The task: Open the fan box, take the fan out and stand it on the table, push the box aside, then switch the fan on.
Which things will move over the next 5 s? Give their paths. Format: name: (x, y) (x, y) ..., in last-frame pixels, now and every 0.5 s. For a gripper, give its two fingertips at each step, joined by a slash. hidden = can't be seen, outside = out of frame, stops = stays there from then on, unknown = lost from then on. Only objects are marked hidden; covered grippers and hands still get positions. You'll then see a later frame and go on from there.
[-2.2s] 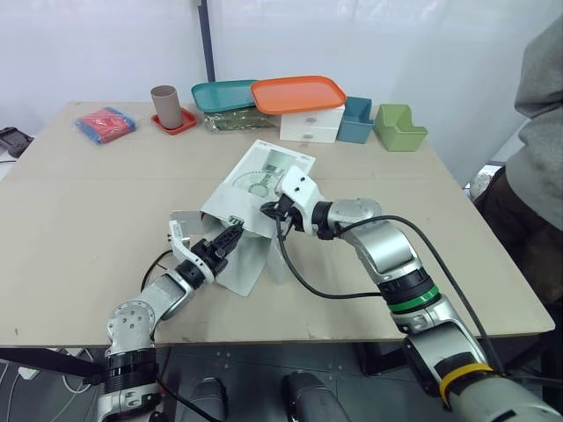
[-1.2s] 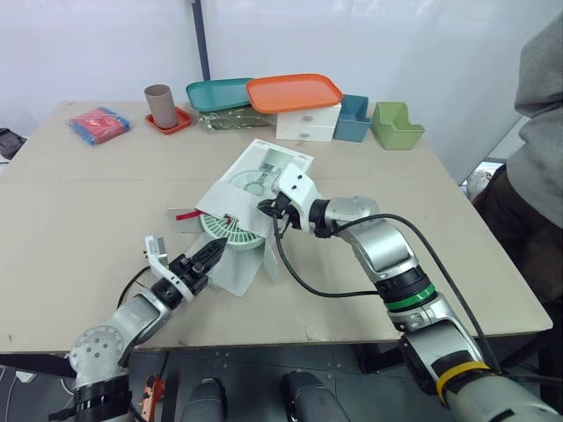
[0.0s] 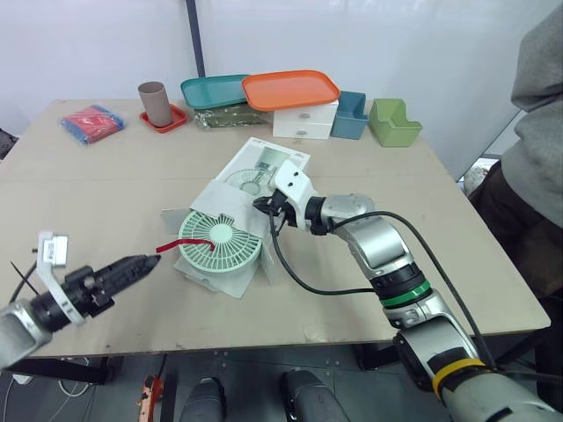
mint green desk fan: (230, 227) (228, 228) (230, 229) (233, 233) (229, 256) (219, 260) (210, 259) (208, 262) (206, 261) (207, 263) (210, 261)
left gripper: (161, 256)/(158, 260) (183, 232)/(179, 239) (190, 233)/(186, 240) (190, 242)/(186, 246) (184, 277)/(181, 281) (169, 276)/(167, 280) (157, 270)/(155, 274) (152, 273)/(149, 280) (143, 262)/(138, 275) (108, 260)/(123, 274) (129, 254)/(137, 295)
right gripper: (252, 202)/(255, 206) (250, 203)/(252, 207) (252, 203)/(255, 207) (253, 203)/(256, 207) (252, 203)/(254, 207) (251, 204)/(253, 207) (251, 204)/(253, 208) (251, 205)/(253, 208) (251, 205)/(253, 208) (251, 217)/(252, 221) (274, 235)/(274, 244)

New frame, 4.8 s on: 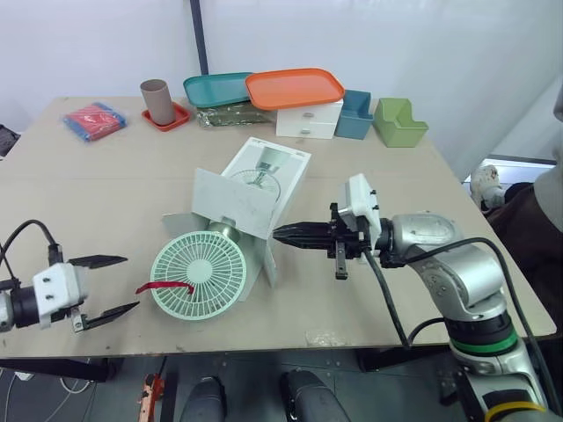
mint green desk fan: (209, 261) (212, 260) (211, 259) (213, 259) (216, 257) (218, 255) (217, 254) (221, 258) (206, 275) (194, 296) (191, 295)
left gripper: (128, 258)/(140, 302) (131, 248)/(133, 286) (165, 239)/(160, 272) (168, 252)/(160, 271) (170, 260)/(164, 274) (183, 258)/(174, 272) (194, 257)/(184, 270) (201, 259)/(190, 270) (186, 276)/(177, 288) (174, 293)/(165, 309) (171, 286)/(162, 308)
right gripper: (272, 232)/(273, 236) (276, 239)/(276, 257) (275, 239)/(275, 273) (280, 238)/(278, 270) (280, 239)/(278, 271) (278, 241)/(277, 273) (280, 243)/(278, 275) (280, 242)/(278, 274) (279, 241)/(277, 272) (275, 242)/(274, 273) (267, 241)/(267, 273)

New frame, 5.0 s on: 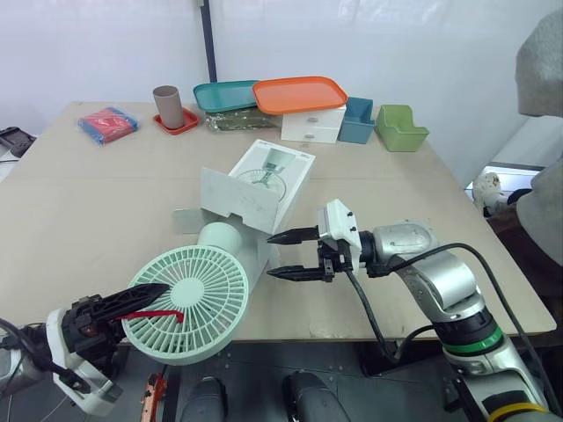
mint green desk fan: (191, 295) (187, 290) (165, 266) (114, 215) (64, 197) (28, 193) (17, 190) (28, 193) (41, 191) (53, 188) (69, 185)
white cardboard fan box: (255, 203) (252, 204) (250, 204) (248, 205) (246, 205) (245, 205) (244, 206) (242, 206) (245, 205) (250, 206) (254, 206)
left gripper: (171, 286)/(162, 308) (165, 279)/(156, 310) (135, 256)/(136, 296) (67, 211)/(92, 258) (10, 188)/(44, 237) outside outside (0, 168)/(7, 193) (0, 164)/(20, 191) (2, 162)/(38, 191) (20, 162)/(65, 189)
right gripper: (267, 241)/(267, 273) (263, 240)/(264, 272) (259, 242)/(262, 273) (256, 247)/(260, 278) (254, 224)/(258, 257) (249, 207)/(251, 239) (247, 210)/(248, 242) (247, 219)/(247, 249) (250, 224)/(249, 254) (253, 227)/(251, 258) (255, 228)/(253, 258)

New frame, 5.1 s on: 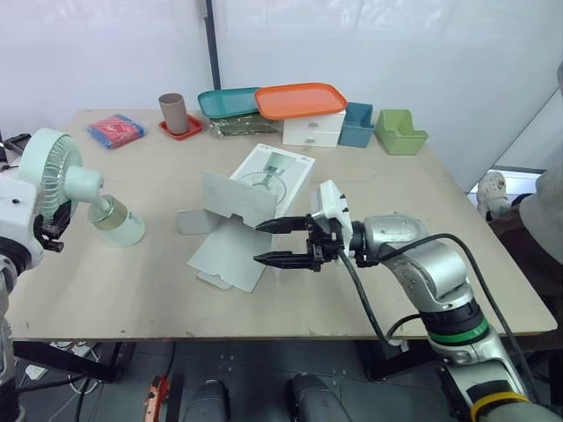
mint green desk fan: (72, 185) (76, 184) (69, 175) (63, 166) (56, 168) (61, 167) (72, 167) (80, 170) (77, 169) stops
left gripper: (24, 163)/(70, 189) (28, 165)/(80, 193) (18, 166)/(82, 194) (8, 167)/(84, 194) (5, 170)/(86, 198) (5, 166)/(80, 192) (35, 154)/(96, 176) (93, 158)/(140, 180) (125, 187)/(162, 214) (167, 226)/(189, 260) (184, 235)/(201, 272)
right gripper: (255, 228)/(253, 258) (256, 229)/(254, 258) (255, 229)/(252, 259) (253, 229)/(251, 260) (252, 230)/(250, 261) (252, 230)/(250, 261) (253, 227)/(251, 258) (254, 226)/(252, 256) (265, 225)/(261, 253) (290, 226)/(279, 250) (298, 230)/(284, 251)

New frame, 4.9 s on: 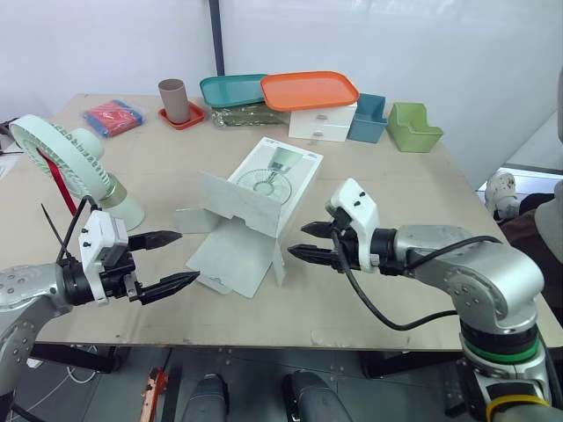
white cardboard fan box: (257, 205) (257, 205) (259, 204) (261, 200) (287, 206) (311, 206) (355, 193) (351, 182) (348, 178) stops
left gripper: (183, 235)/(201, 273) (188, 235)/(205, 272) (193, 241)/(211, 277) (195, 243)/(215, 278) (203, 245)/(221, 281) (208, 248)/(223, 284) (211, 251)/(224, 288) (213, 250)/(227, 287) (215, 245)/(229, 282) (205, 240)/(223, 276) (172, 237)/(206, 264)
right gripper: (301, 229)/(287, 250) (286, 237)/(272, 257) (286, 238)/(280, 250) (295, 235)/(291, 241) (334, 221)/(331, 225) (358, 217)/(355, 221) (388, 202)/(384, 206) (391, 190)/(388, 193) (423, 183)/(399, 188) (368, 181)/(342, 206) (295, 190)/(283, 226)

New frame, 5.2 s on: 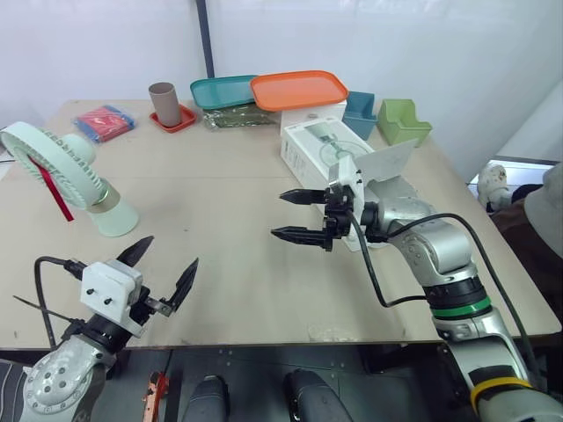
left gripper: (154, 236)/(198, 258) (40, 209)/(113, 207) (45, 201)/(108, 189) (48, 194)/(106, 177) (50, 187)/(103, 164) (50, 183)/(100, 159) (52, 179)/(96, 154) (53, 176)/(91, 153) (55, 172)/(86, 153) (56, 169)/(80, 153) (58, 170)/(81, 156)
right gripper: (280, 196)/(271, 231) (262, 204)/(257, 240) (260, 207)/(255, 243) (260, 206)/(254, 241) (259, 205)/(252, 240) (258, 205)/(251, 240) (259, 206)/(251, 241) (261, 207)/(252, 242) (262, 209)/(253, 244) stops

